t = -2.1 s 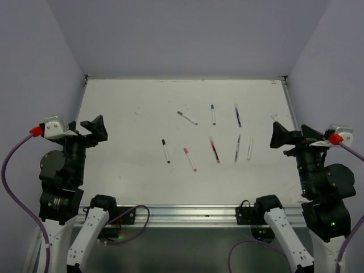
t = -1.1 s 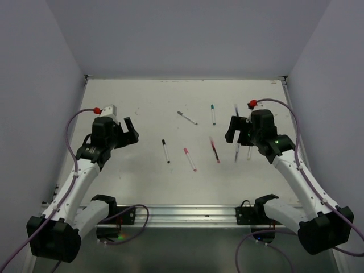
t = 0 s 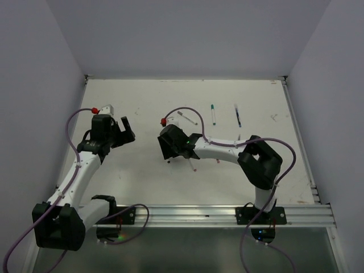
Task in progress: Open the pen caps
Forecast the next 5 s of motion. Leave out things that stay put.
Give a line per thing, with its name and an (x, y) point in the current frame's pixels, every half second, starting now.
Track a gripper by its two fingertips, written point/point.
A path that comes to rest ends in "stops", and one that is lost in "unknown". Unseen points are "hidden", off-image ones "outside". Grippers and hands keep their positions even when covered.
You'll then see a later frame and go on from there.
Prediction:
white marker body with black end: (166, 152) (166, 152) hidden (162, 145) (161, 146) (160, 146) stops
robot's left gripper: (116, 141)/(134, 135) (115, 141)/(133, 135) (119, 140)/(136, 134) (145, 133)/(157, 129) (151, 129)/(160, 126) (155, 130)/(163, 127) (157, 130)/(163, 128) (159, 130)/(162, 129) (160, 131)/(161, 130) (161, 131)/(162, 131) (160, 125)/(161, 125)
robot's right gripper: (165, 153)/(177, 148) (165, 156)/(171, 153) (168, 155)/(170, 154) (164, 148)/(166, 147) (162, 148)/(164, 147) (160, 149)/(162, 148) (160, 150)/(161, 149) (159, 150)/(161, 149) (157, 151)/(163, 147) (157, 146)/(159, 145) (159, 142)/(159, 142)

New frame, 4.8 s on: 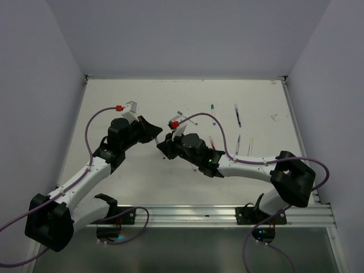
white marker body with black end: (159, 147) (162, 153) (164, 160) (166, 161) (167, 160) (166, 160) (166, 161) (167, 159) (169, 151) (165, 147) (161, 143)
robot's left gripper: (160, 129)/(161, 128) (160, 116)/(161, 116) (140, 88)/(141, 88) (133, 88)/(134, 87) (128, 115)/(129, 115) (128, 123)/(130, 123) (125, 123)/(132, 122) (123, 121)/(135, 119) (143, 124)/(155, 120) (163, 140)/(173, 136) (170, 140)/(171, 140)
robot's right gripper: (158, 145)/(159, 145) (159, 135)/(159, 135) (163, 161)/(163, 160) (166, 157)/(166, 157) (168, 158)/(168, 158) (166, 159)/(166, 159) (166, 159)/(166, 159) (166, 157)/(167, 157) (170, 149)/(170, 149) (170, 147)/(171, 147) (170, 146)/(170, 145)

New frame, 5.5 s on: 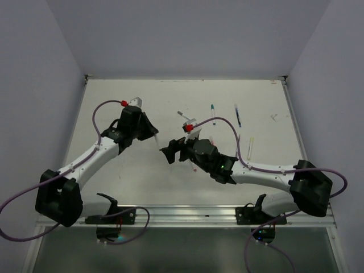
white marker body with black end: (157, 140) (135, 139) (130, 139) (129, 139) (129, 139) (129, 139) (129, 139) (129, 139) hidden (129, 139) (129, 139)
white marker body with pink end: (191, 161) (191, 161) (191, 161) (191, 161) (191, 161) (191, 161) (186, 153) (179, 144) (177, 145) (175, 146) (174, 146)
robot's left gripper: (156, 132)/(157, 131) (134, 133)/(135, 132) (126, 135)/(129, 134) (122, 135)/(133, 133) (111, 121)/(131, 115) (112, 120)/(131, 116) (140, 128)/(155, 126) (168, 138)/(181, 135) (170, 132)/(180, 129) (173, 131)/(180, 129) (174, 130)/(177, 129)
robot's right gripper: (163, 148)/(179, 140) (169, 149)/(186, 141) (171, 148)/(188, 140) (174, 150)/(192, 142) (187, 160)/(200, 154) (190, 162)/(194, 160) (188, 157)/(188, 157) (179, 144)/(179, 144) (177, 145)/(177, 145) (175, 148)/(175, 147) (174, 148)/(175, 148)

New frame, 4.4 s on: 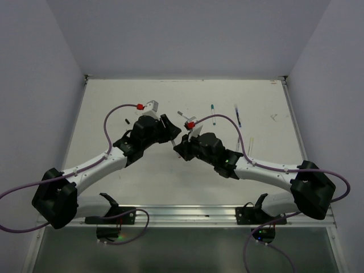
white marker body with pink end: (175, 146) (174, 146) (174, 146) (174, 144) (173, 139) (171, 134) (174, 147) (177, 156) (177, 157) stops
pink marker cap: hidden hidden hidden hidden hidden (162, 122) hidden hidden hidden hidden (138, 121)
robot's left gripper: (173, 132)/(180, 130) (174, 130)/(178, 129) (175, 130)/(177, 129) (176, 127)/(177, 127) (173, 119)/(174, 119) (166, 113)/(167, 113) (119, 78)/(120, 76) (129, 94)/(130, 93) (134, 114)/(135, 113) (134, 118)/(136, 118) (133, 119)/(135, 118)
robot's right gripper: (175, 147)/(176, 147) (174, 148)/(175, 148) (172, 149)/(177, 146) (172, 146)/(173, 145) (170, 141)/(172, 140) (168, 136)/(169, 134) (176, 158)/(177, 157) (176, 158)/(177, 157) (176, 160)/(177, 159) stops

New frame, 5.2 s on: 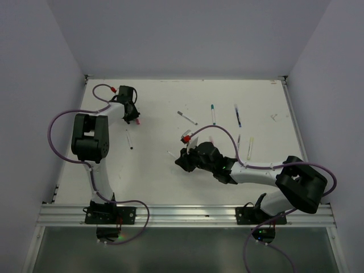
white marker body with pink end: (177, 159) (178, 154) (179, 147) (180, 146) (174, 146) (159, 148) (145, 145) (143, 141) stops
robot's left gripper: (133, 119)/(136, 118) (131, 114)/(138, 111) (152, 128)/(166, 124) (171, 139)/(182, 135) (178, 135)/(178, 135) (154, 139)/(155, 139) (143, 140)/(143, 139) (143, 135)/(145, 135) (140, 135)/(147, 133) (124, 112)/(144, 108) (116, 122)/(136, 120)
robot's right gripper: (176, 161)/(177, 160) (176, 159)/(177, 157) (178, 147)/(180, 146) (177, 143)/(179, 143) (176, 144)/(179, 143) (172, 149)/(188, 141) (174, 151)/(191, 142) (174, 151)/(191, 142) (175, 150)/(192, 142) (185, 125)/(202, 120) (190, 118)/(198, 115)

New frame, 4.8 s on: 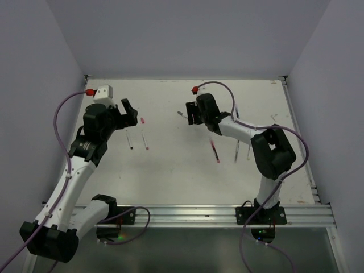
white marker body with grey end: (188, 119) (188, 119) (184, 129) (177, 140) (171, 147) (169, 146) (169, 146) (168, 146) (167, 143) (168, 136) (170, 145)
grey marker cap: (180, 113) (180, 114) (176, 121) (170, 131) (164, 136) (163, 135) (163, 135) (163, 135) hidden hidden hidden
robot's left gripper: (116, 114)/(136, 111) (116, 121)/(137, 120) (119, 121)/(139, 120) (137, 127)/(153, 124) (154, 129)/(167, 125) (160, 129)/(169, 126) (164, 129)/(169, 127) (166, 128)/(168, 128) (167, 127)/(168, 127) (167, 121)/(168, 121) (141, 85)/(142, 85)
robot's right gripper: (189, 118)/(200, 115) (189, 121)/(196, 119) (188, 122)/(190, 122) (180, 151)/(181, 150) (171, 149)/(172, 148) (169, 147)/(171, 146) (169, 147)/(170, 146) (167, 149)/(172, 145) (163, 144)/(167, 141) (165, 139)/(166, 138) (167, 151)/(168, 151)

